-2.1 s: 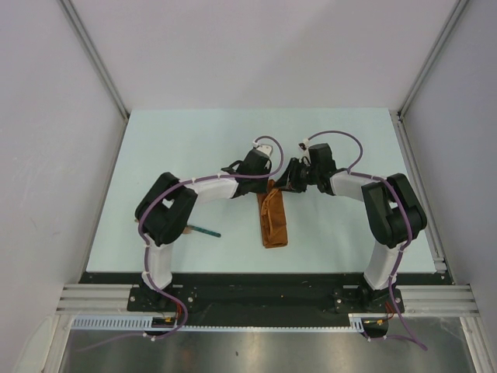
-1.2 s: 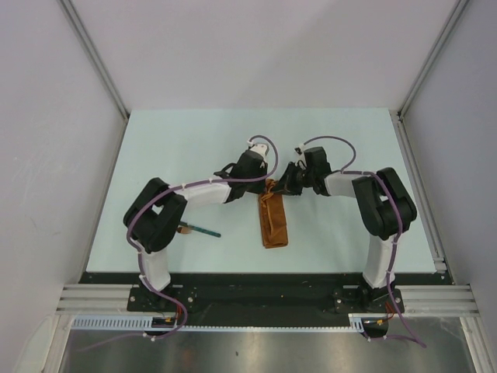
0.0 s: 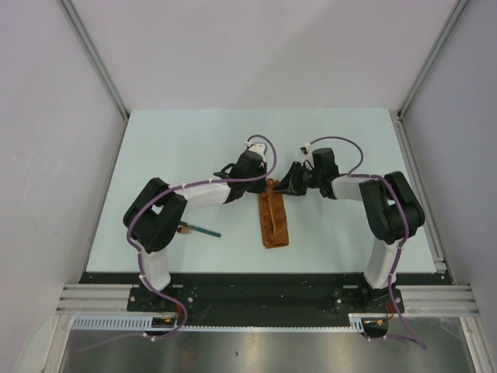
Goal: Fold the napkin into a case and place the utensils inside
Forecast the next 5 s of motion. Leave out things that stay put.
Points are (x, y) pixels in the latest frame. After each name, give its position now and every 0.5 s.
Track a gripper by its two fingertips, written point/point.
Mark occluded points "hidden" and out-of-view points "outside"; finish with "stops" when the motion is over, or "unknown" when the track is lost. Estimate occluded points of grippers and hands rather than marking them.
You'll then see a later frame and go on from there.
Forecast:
robot's left gripper: (266, 185)/(266, 185) (266, 185)/(266, 185) (267, 185)/(267, 185) (266, 185)/(266, 185) (266, 186)/(266, 186) (264, 185)/(264, 185) (250, 183)/(254, 183) (251, 178)/(252, 178) (259, 183)/(260, 183) stops
robot's right gripper: (274, 189)/(276, 190) (271, 195)/(271, 195) (263, 189)/(263, 189) (271, 188)/(271, 188) (266, 188)/(266, 188) (258, 187)/(258, 187) (263, 183)/(263, 183) (263, 184)/(264, 184) (261, 179)/(265, 183) (261, 180)/(267, 185) (263, 181)/(263, 181)

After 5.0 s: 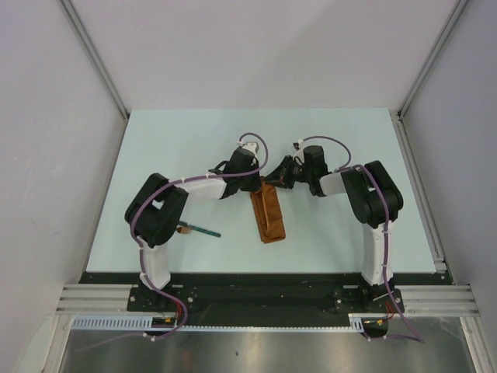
robot's left gripper: (260, 185)/(261, 185) (254, 176)/(261, 177) (255, 183)/(263, 185) stops
robot's right gripper: (263, 180)/(263, 181) (266, 184)/(266, 184) (267, 184)/(267, 184) (267, 184)/(267, 184) (264, 183)/(264, 183) (256, 184)/(256, 184) (252, 182)/(253, 183) (258, 184)/(259, 186) (258, 185)/(262, 189) (265, 180)/(268, 184) (263, 187)/(263, 187)

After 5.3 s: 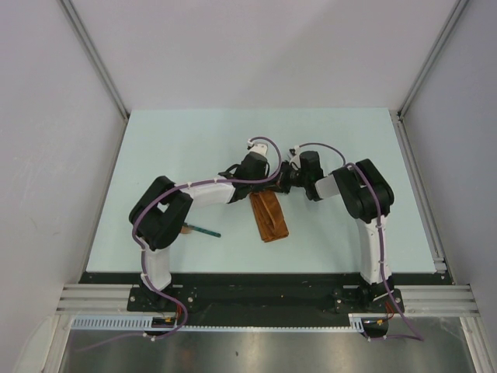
robot's left gripper: (259, 182)/(259, 182) (258, 181)/(258, 181) (256, 183)/(256, 183) (256, 182)/(256, 182) (254, 182)/(254, 182) (252, 184)/(252, 184) (252, 184)/(252, 184) (251, 183)/(251, 183) (249, 184)/(254, 184) (244, 181)/(250, 180) (243, 184)/(246, 184)
robot's right gripper: (260, 185)/(260, 185) (253, 183)/(253, 183) (260, 185)/(260, 185) (250, 185)/(250, 185) (251, 186)/(251, 186) (252, 189)/(252, 189) (247, 192)/(247, 192) (255, 188)/(255, 188) (269, 194)/(269, 194) (259, 190)/(259, 190) (253, 187)/(253, 187)

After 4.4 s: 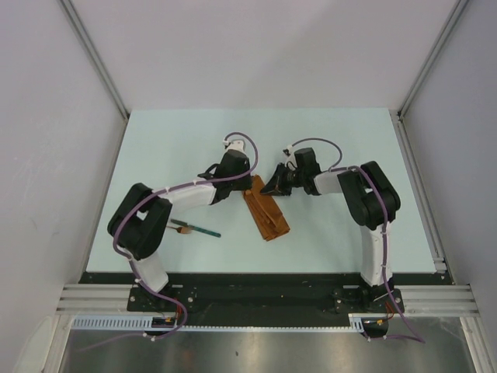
robot's right gripper: (261, 192)/(261, 192) (254, 186)/(254, 186) (251, 183)/(251, 183) (244, 184)/(244, 184) (247, 185)/(247, 185) (258, 180)/(258, 180) (267, 223)/(267, 224) (262, 214)/(269, 214) (260, 203)/(270, 200) stops

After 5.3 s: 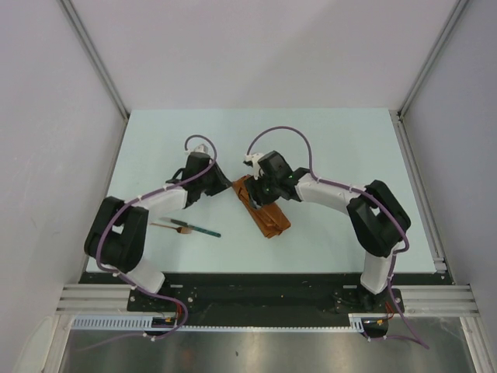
orange cloth napkin: (262, 207) (261, 207) (261, 207) (257, 209) (251, 212) (254, 213) (266, 208) (273, 209) stops
robot's left gripper: (226, 186)/(231, 184) (214, 179)/(219, 175) (213, 180)/(218, 176) (211, 182)/(217, 179) (208, 188)/(213, 184) (211, 192)/(214, 190) (232, 196)/(236, 195) (253, 195)/(257, 193) (260, 196)/(265, 195) (258, 192)/(266, 190) (247, 192)/(247, 192)
robot's right gripper: (251, 206)/(262, 199) (247, 212)/(260, 202) (250, 210)/(259, 203) (255, 204)/(255, 204) (244, 204)/(244, 204) (248, 205)/(248, 205) (267, 201)/(267, 202) (283, 191)/(290, 194) (281, 222)/(292, 221) (282, 228)/(290, 228) (287, 227)/(298, 229)

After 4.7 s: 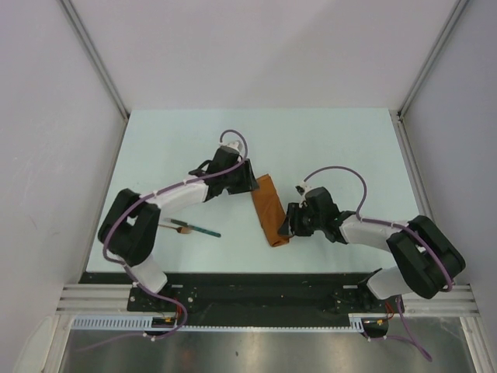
orange cloth napkin: (270, 211) (273, 211) (286, 217) (300, 235) (304, 245) stops
robot's left gripper: (247, 189)/(259, 187) (248, 193)/(248, 193) (279, 190)/(279, 190) (324, 216)/(324, 216) (312, 210)/(317, 211) (280, 255)/(280, 255) (275, 256)/(275, 256) (230, 215)/(246, 213) (156, 231)/(166, 217) (156, 238)/(164, 226) (162, 227)/(162, 226)
robot's right gripper: (278, 232)/(287, 232) (299, 217)/(311, 219) (326, 211)/(339, 218) (341, 210)/(354, 219) (341, 220)/(350, 227) (338, 240)/(339, 241) (338, 244)/(339, 246) (319, 207)/(337, 219) (311, 203)/(332, 211) (310, 205)/(332, 210) (309, 207)/(331, 211)

